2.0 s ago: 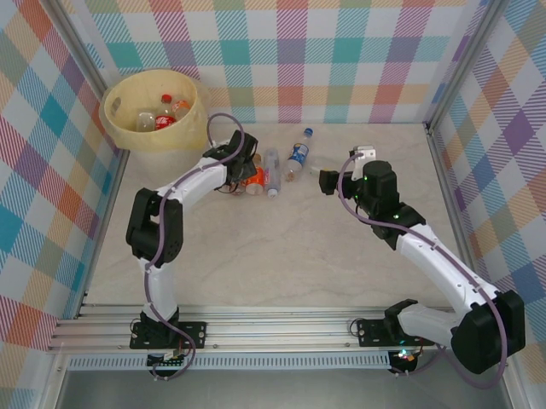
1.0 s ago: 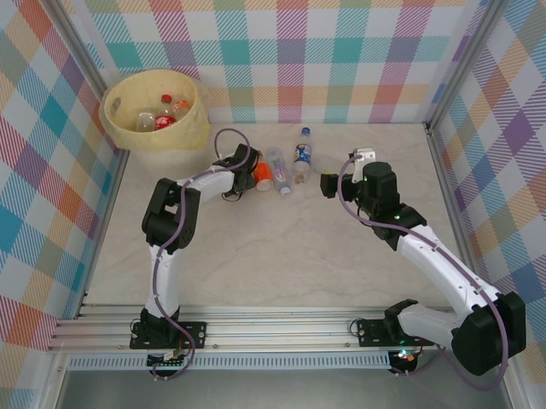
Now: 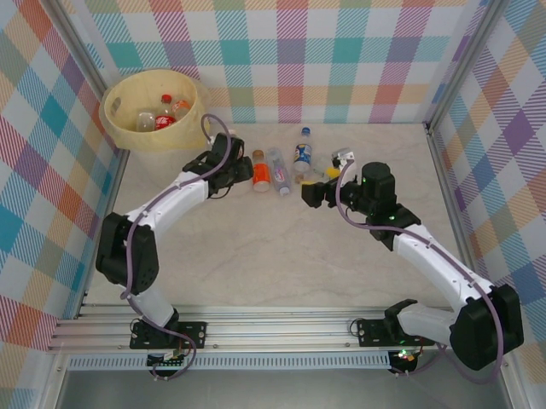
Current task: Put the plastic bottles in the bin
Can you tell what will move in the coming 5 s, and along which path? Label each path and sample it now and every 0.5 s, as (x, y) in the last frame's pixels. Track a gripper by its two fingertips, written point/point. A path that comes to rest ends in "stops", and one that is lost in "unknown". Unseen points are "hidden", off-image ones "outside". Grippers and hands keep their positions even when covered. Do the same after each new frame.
brown bottle with beige cap: (235, 155) (233, 117) (190, 72) (147, 72) (154, 91) (161, 110) stops
robot's left gripper: (230, 171)/(246, 168) (226, 141)/(243, 139) (188, 102)/(206, 97) (146, 98)/(164, 93) (130, 102)/(153, 93) (132, 108)/(162, 94) (153, 109)/(180, 93) (183, 132)/(206, 114) (195, 166)/(219, 150) (187, 167)/(211, 151) (191, 174)/(215, 158)
robot's right gripper: (302, 184)/(325, 172) (296, 178)/(318, 167) (301, 172)/(325, 164) (304, 172)/(330, 165) (306, 173)/(333, 166) (308, 172)/(335, 166) (315, 171)/(344, 169) (324, 170)/(351, 176) (326, 171)/(351, 166) (336, 186)/(353, 173) (339, 189)/(351, 178)

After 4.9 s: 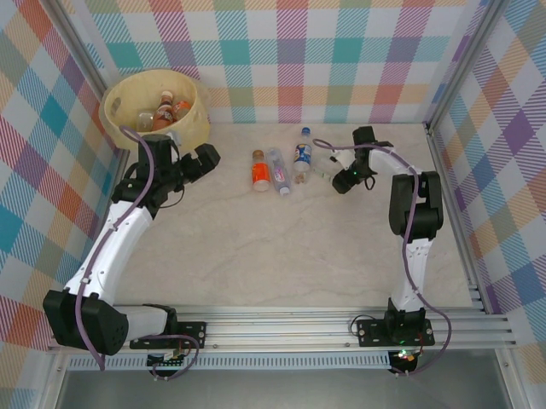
clear bottle with green neck band: (326, 169) (327, 171) (325, 168) (298, 165) (276, 169) (270, 168) (269, 167) (267, 165) (253, 148) (216, 100) (173, 86)
robot's left gripper: (189, 171)/(213, 155) (194, 176)/(218, 161) (205, 180)/(227, 165) (230, 174)/(250, 162) (257, 166)/(277, 155) (261, 160)/(275, 152) (260, 161)/(272, 154) (256, 157)/(267, 148) (240, 137)/(252, 129) (202, 92)/(215, 81) (131, 76)/(144, 61)
robot's right gripper: (339, 187)/(352, 176) (339, 193)/(348, 187) (337, 192)/(347, 187) (306, 188)/(315, 184) (278, 192)/(285, 188) (273, 192)/(279, 188) (275, 195)/(289, 180) (288, 178)/(312, 170) (299, 163)/(325, 159) (307, 164)/(335, 160) (308, 164)/(337, 161)

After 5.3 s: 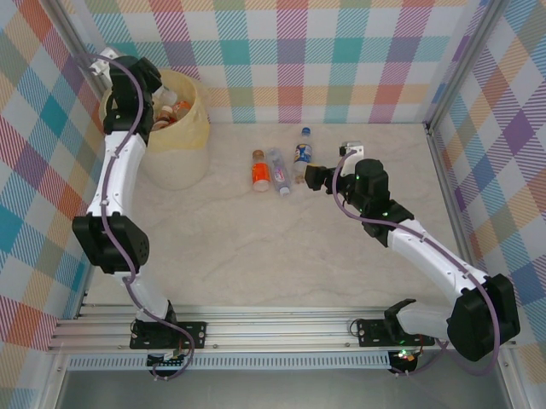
clear bottle with green neck band: (147, 83) (152, 97) (151, 98) stops
Pepsi bottle with blue cap: (302, 156) (302, 156) (302, 156) (302, 156) (302, 156) (302, 156) (303, 156) (305, 156) (307, 158) (303, 159) (283, 161)
robot's left gripper: (127, 79)/(141, 66) (136, 91)/(153, 70) (122, 104)/(142, 78) (125, 106)/(146, 80) (169, 114)/(190, 92) (203, 148)/(223, 130) (202, 163)/(222, 146) (203, 165)/(222, 148) (216, 166)/(235, 151) (252, 170)/(271, 158) (272, 159)/(289, 148)
robot's right gripper: (309, 166)/(338, 162) (310, 167)/(338, 165) (310, 168)/(338, 166) (308, 168)/(336, 168) (306, 171)/(333, 173) (296, 166)/(319, 170) (295, 166)/(314, 171) (299, 171)/(314, 174) (305, 171)/(320, 172) (298, 185)/(312, 184) (281, 190)/(292, 188)

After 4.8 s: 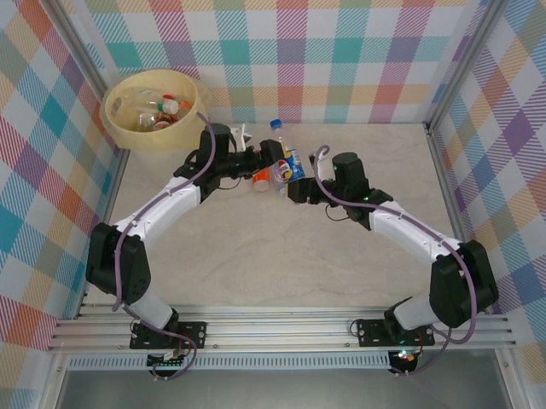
clear bottle with green neck band: (149, 101) (149, 101) (149, 101) (149, 101) (149, 101) (149, 101) (149, 101) (149, 101) (149, 101) (160, 95) (161, 94)
Pepsi bottle with blue cap: (288, 159) (276, 164) (276, 164) (272, 164) (243, 136) (182, 92) (152, 84) (149, 99) (145, 113) (148, 114) (153, 113)
robot's left gripper: (268, 163)/(286, 153) (274, 159)/(291, 148) (279, 157)/(289, 150) (276, 158)/(287, 152) (239, 128)/(254, 123) (161, 64)/(182, 56) (129, 77)/(140, 60) (129, 106)/(139, 78) (113, 102)/(128, 70) (134, 115)/(150, 88) (142, 106)/(162, 79)
robot's right gripper: (287, 187)/(299, 185) (276, 190)/(287, 187) (273, 189)/(287, 185) (278, 191)/(296, 178) (294, 181)/(320, 169) (294, 177)/(320, 168) (290, 177)/(315, 171) (289, 176)/(314, 170) (288, 177)/(313, 172) (287, 178)/(311, 175) (291, 176)/(316, 174)

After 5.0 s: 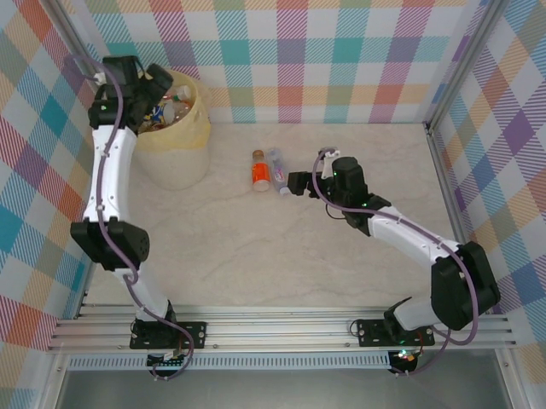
orange-label bottle with gold cap: (260, 171) (260, 171) (260, 171) (258, 171) hidden hidden hidden (188, 82) hidden hidden hidden
robot's left gripper: (144, 106)/(164, 79) (241, 143)/(272, 136) (236, 165)/(261, 161) (242, 172)/(263, 168) (242, 179)/(261, 176) (240, 182)/(255, 179) (231, 144)/(247, 139) (200, 110)/(216, 101) (140, 104)/(151, 88) (130, 111)/(141, 88) (143, 114)/(162, 86)
robot's right gripper: (291, 175)/(317, 174) (307, 169)/(335, 173) (317, 171)/(346, 176) (317, 172)/(346, 177) (316, 174)/(344, 178) (309, 175)/(337, 177) (306, 175)/(333, 176) (306, 173)/(333, 174) (306, 174)/(333, 174) (305, 174)/(332, 175) (303, 178)/(329, 179)

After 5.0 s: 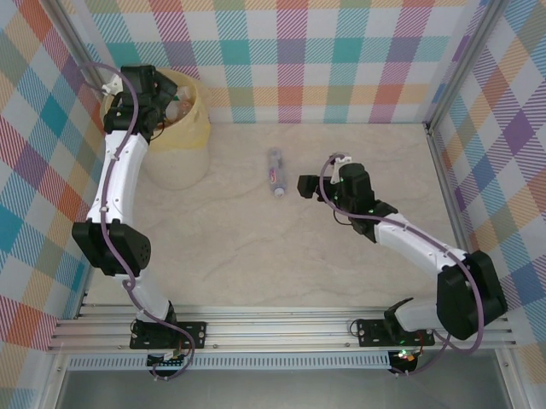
clear bottle with pink label: (276, 172) (276, 172) (276, 172) (277, 172) (275, 170) (265, 171) (256, 175) (235, 163) (192, 132) (149, 102) (147, 108)
robot's left gripper: (143, 114)/(162, 85) (197, 136)/(223, 119) (203, 180)/(227, 164) (199, 186)/(223, 170) (209, 186)/(231, 170) (236, 169)/(251, 157) (245, 170)/(259, 158) (248, 159)/(255, 151) (180, 91)/(190, 78) (116, 93)/(125, 74) (117, 108)/(126, 90)
robot's right gripper: (303, 178)/(329, 178) (294, 173)/(320, 178) (278, 180)/(303, 185) (269, 180)/(289, 182) (274, 188)/(288, 188) (264, 187)/(274, 185) (256, 192)/(263, 190) (254, 194)/(265, 187) (275, 174)/(296, 162) (277, 180)/(300, 171) (277, 181)/(300, 173)

